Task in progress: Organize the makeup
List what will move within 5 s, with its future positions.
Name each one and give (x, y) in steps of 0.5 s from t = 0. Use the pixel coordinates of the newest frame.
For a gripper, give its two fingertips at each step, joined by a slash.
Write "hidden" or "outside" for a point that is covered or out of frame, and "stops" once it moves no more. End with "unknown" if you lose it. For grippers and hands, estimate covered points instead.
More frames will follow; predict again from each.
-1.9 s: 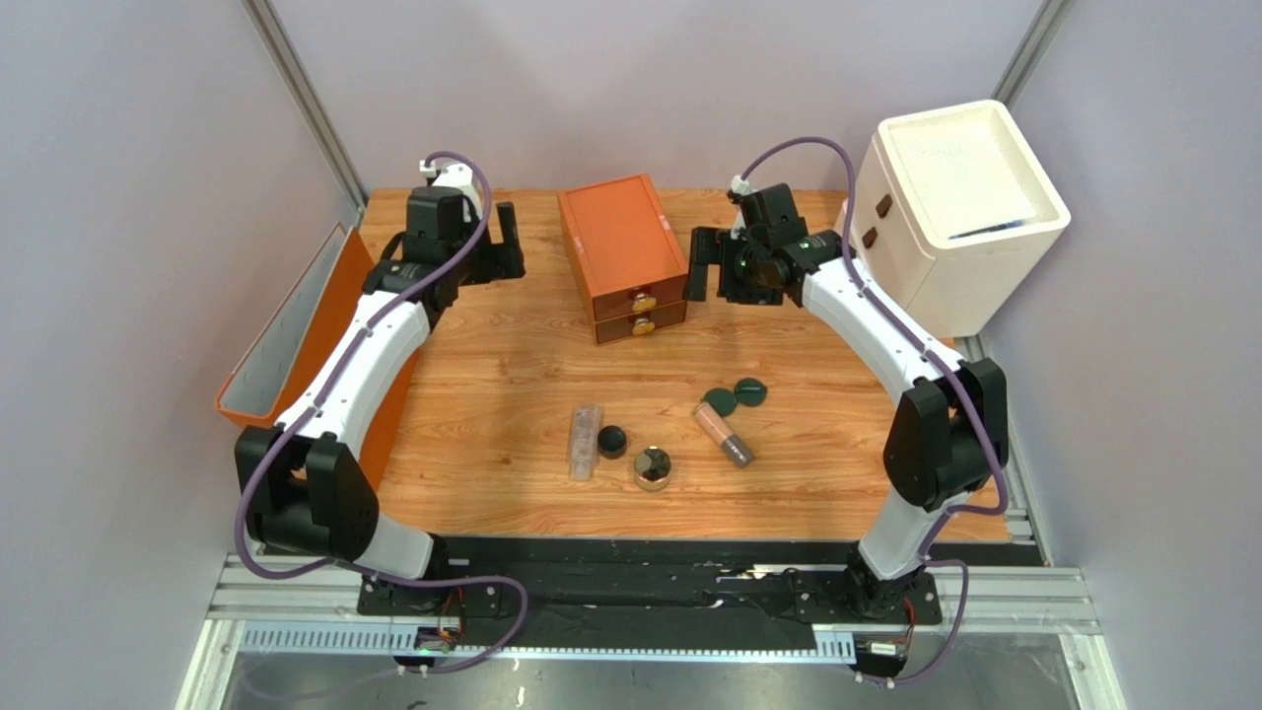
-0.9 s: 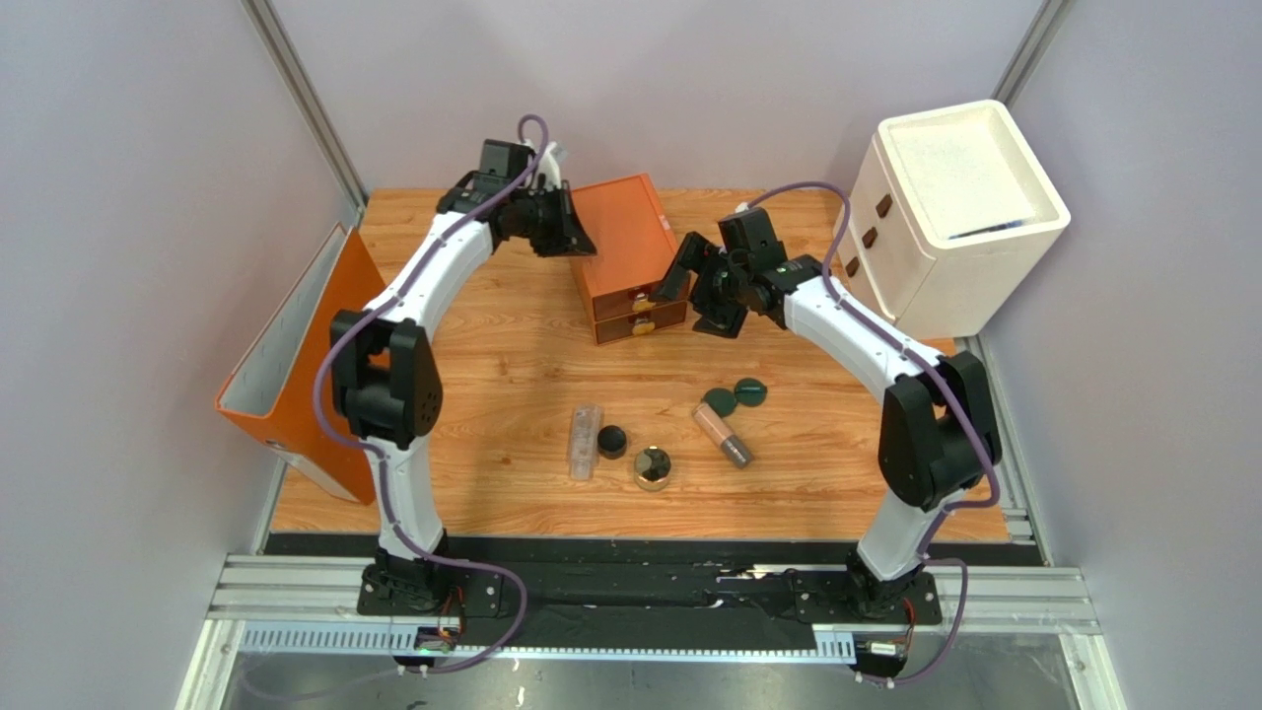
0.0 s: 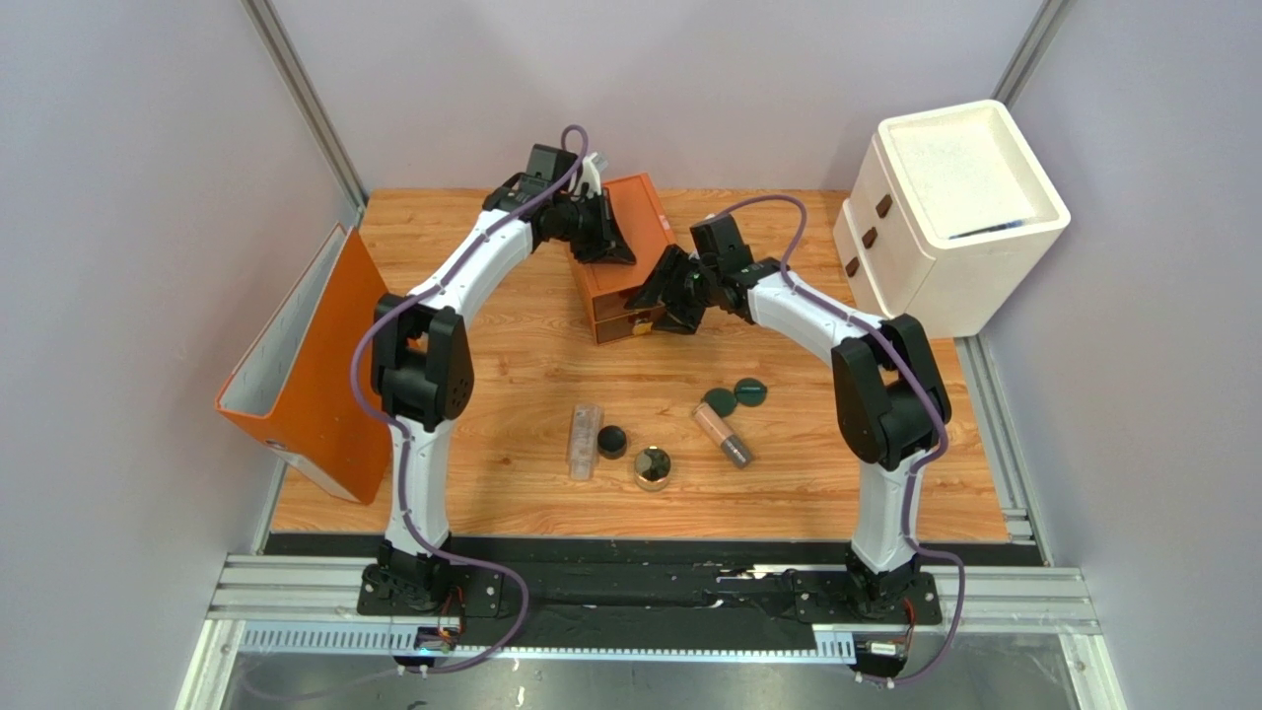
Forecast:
clear drawer with gold knob: (629, 274) (634, 276) (652, 305) (661, 318) stops
beige tube with grey cap: (724, 434) (724, 434) (724, 434) (724, 434) (724, 434) (727, 430) (720, 383) (698, 319) (680, 296) (656, 303) (657, 314)
dark green round puff: (720, 400) (720, 400) (720, 400) (720, 400) hidden hidden hidden (783, 359) stops
dark green round puff: (749, 392) (749, 392) (749, 392) (749, 392) hidden (812, 357) hidden (812, 357) stops
robot's right gripper: (632, 306)/(653, 323) (640, 310)/(650, 318) (659, 335)/(670, 342) (667, 347)/(714, 363) (700, 421)/(746, 412) (726, 435)/(731, 434) (725, 409)/(736, 406) (680, 302)/(692, 306) (676, 287)/(682, 297) (634, 275)/(659, 310) (641, 257)/(681, 295)

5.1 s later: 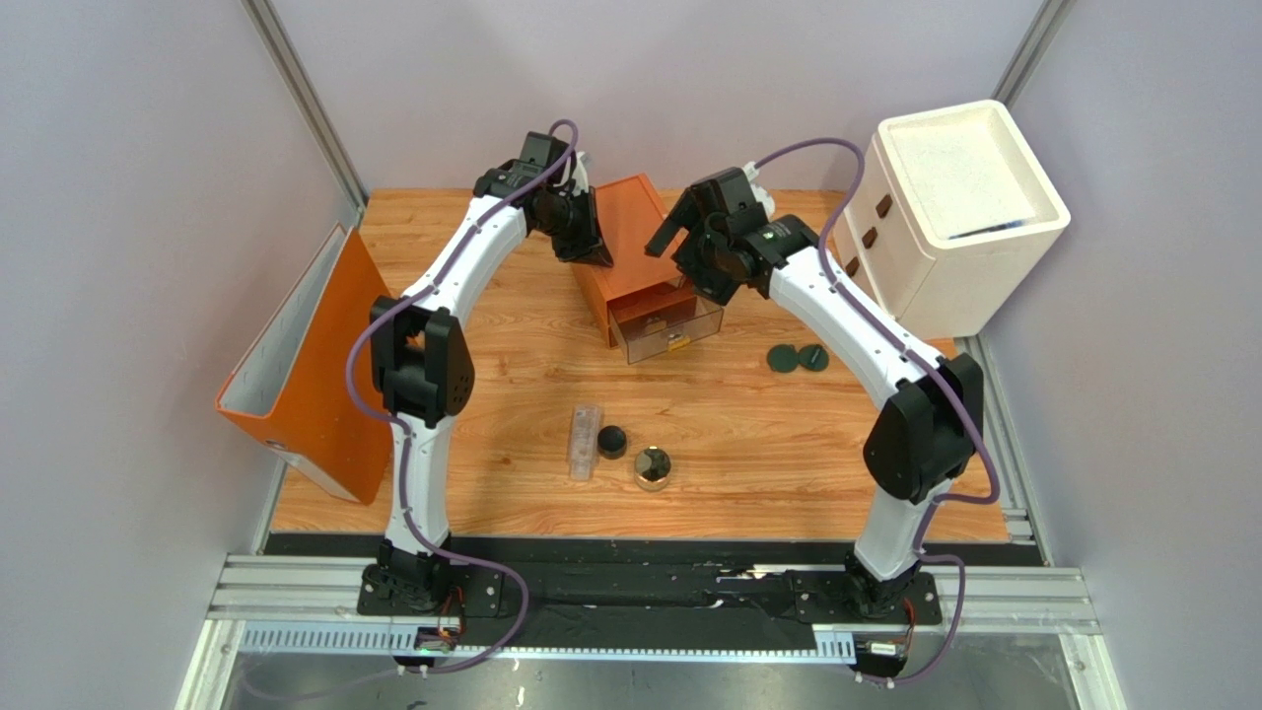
foundation bottle with black cap: hidden (891, 359) (891, 359) hidden hidden (891, 359) (889, 359) (878, 365) (859, 391) (842, 403) (830, 416)
robot's right gripper: (652, 252)/(696, 286) (785, 319)/(837, 350) (846, 343)/(902, 362) (860, 372)/(917, 376) (854, 368)/(908, 363) (857, 352)/(910, 346) (837, 349)/(890, 343) (833, 354)/(879, 349) (818, 376)/(867, 371) (813, 376)/(863, 371) (799, 405)/(842, 400)

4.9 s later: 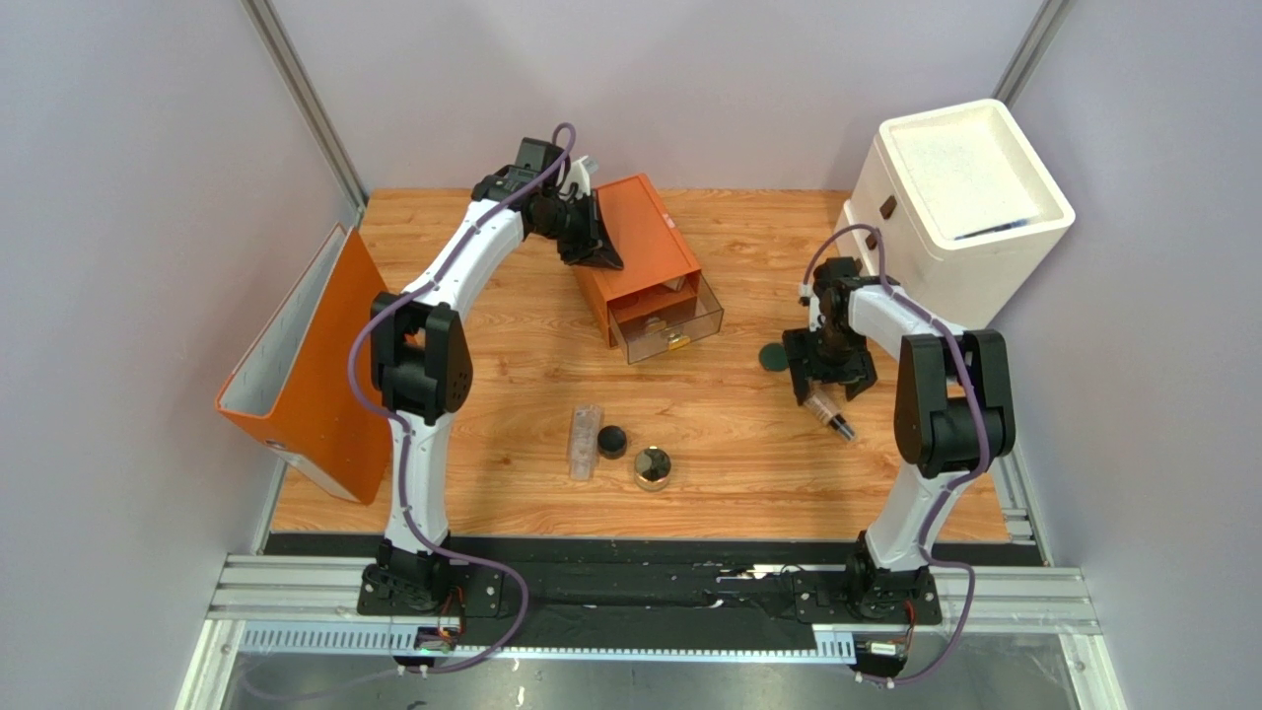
foundation bottle with black cap: (832, 414) (819, 423) (815, 429) (811, 428) (753, 354) (690, 295) (643, 299) (651, 328) (655, 335) hidden hidden
robot's right gripper: (802, 402)/(846, 397) (788, 407)/(831, 401) (779, 419)/(827, 410) (805, 441)/(815, 439) (765, 385)/(782, 384) (671, 280)/(684, 286) (628, 290)/(641, 297) (631, 292)/(673, 314) (600, 321)/(649, 320) (578, 444)/(624, 423) (560, 441)/(604, 421)

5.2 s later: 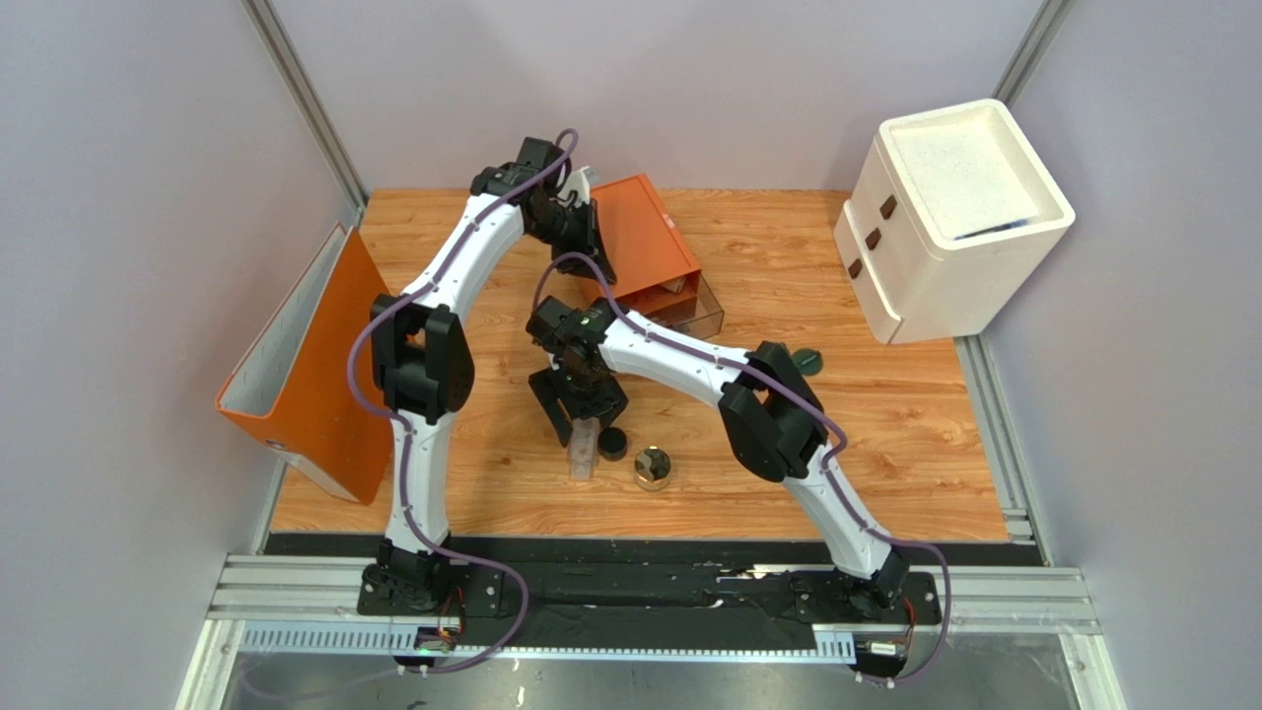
clear drawer with gold knob: (661, 318) (661, 318) (661, 318) (661, 318) (661, 318) (661, 318) (661, 318) (661, 318) (658, 313) (637, 272) (637, 272)
foundation bottle with black cap: hidden (655, 335) hidden (655, 335) (655, 335) (655, 335) (655, 335) (655, 335) (653, 332) (633, 298) (633, 298)
slim clear makeup palette: (584, 442) (592, 440) (616, 396) (653, 314) (654, 287) (649, 308) (649, 308) (649, 306) (649, 314) hidden hidden
robot's right gripper: (567, 444)/(603, 427) (581, 440)/(597, 432) (600, 434)/(615, 424) (608, 310)/(626, 311) (646, 268)/(661, 278) (636, 287)/(662, 309) (642, 276)/(674, 302) (692, 338)/(692, 338) (679, 351)/(679, 351) (645, 311)/(645, 311) (652, 332)/(680, 357)

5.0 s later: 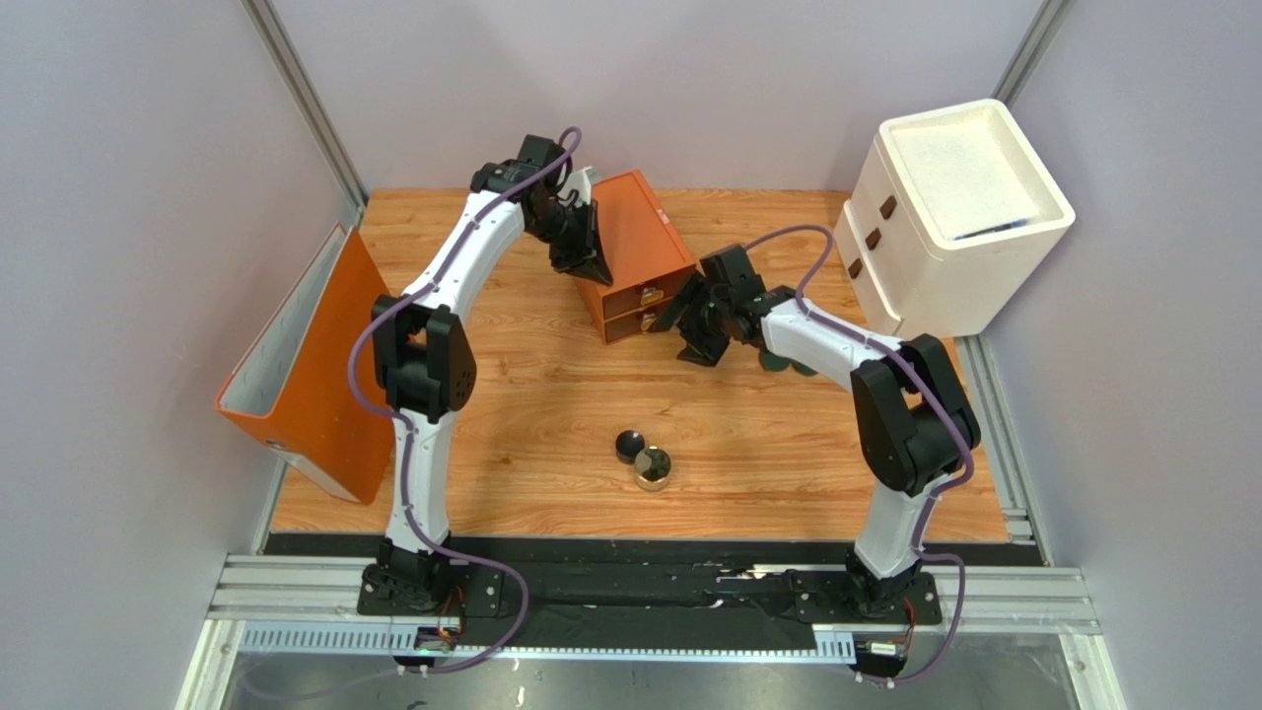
clear drawer with gold knob: (637, 292) (637, 292) (637, 292) (642, 307) (659, 337) stops
dark green round puff: (775, 357) (775, 357) (775, 357) (775, 357) hidden (775, 357) (774, 357) (769, 353) (762, 351) (712, 334) (655, 331)
robot's right gripper: (651, 329)/(679, 353) (646, 322)/(670, 349) (651, 316)/(664, 335) (659, 332)/(662, 336) (680, 373)/(691, 384) (711, 343)/(745, 358) (768, 339)/(800, 355) (774, 346)/(780, 349) (774, 344)/(774, 344) (720, 318)/(720, 318) (647, 313)/(676, 324)

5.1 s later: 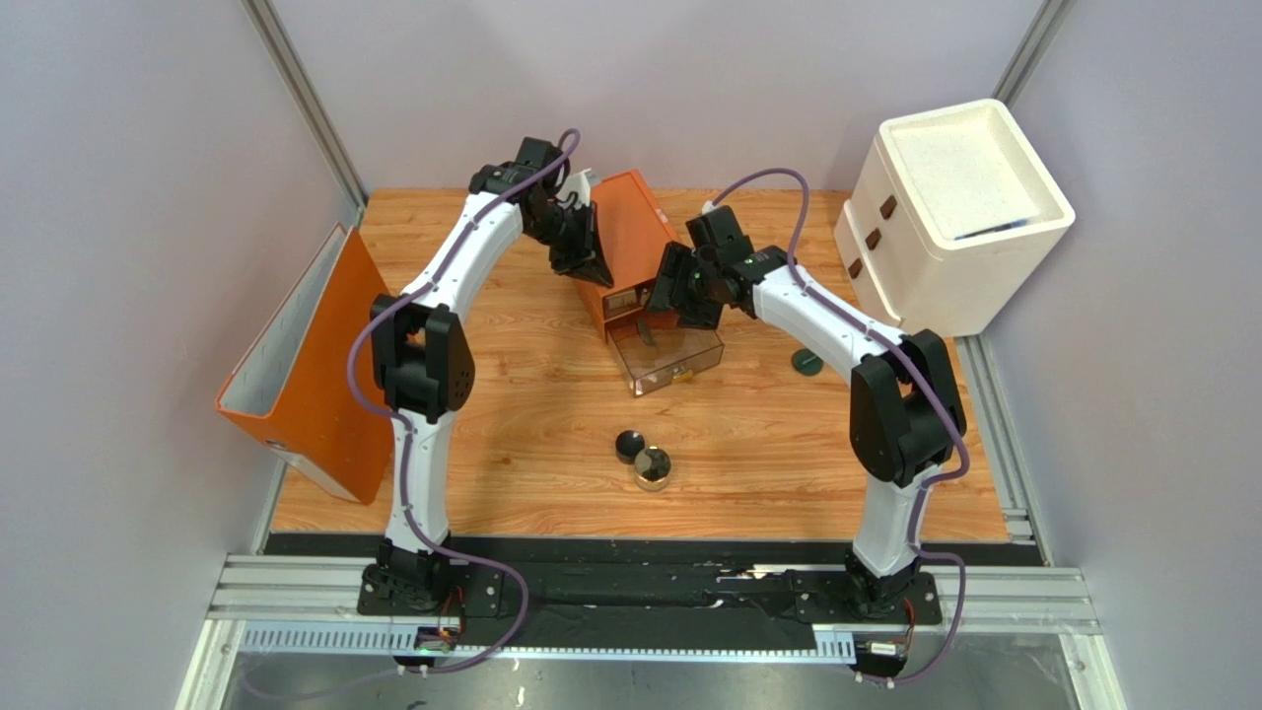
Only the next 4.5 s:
dark green round puff: (807, 361) (807, 361) (807, 361) (811, 357) (802, 345) (748, 328) (666, 333) (647, 369) hidden hidden
robot's right gripper: (646, 309)/(678, 321) (716, 314)/(750, 332) (786, 345)/(818, 364) (808, 358)/(823, 366) (811, 359)/(811, 359) (748, 321)/(748, 321) (662, 334)/(666, 335) (652, 334)/(685, 338) (631, 461)/(664, 435) (646, 477)/(665, 459)

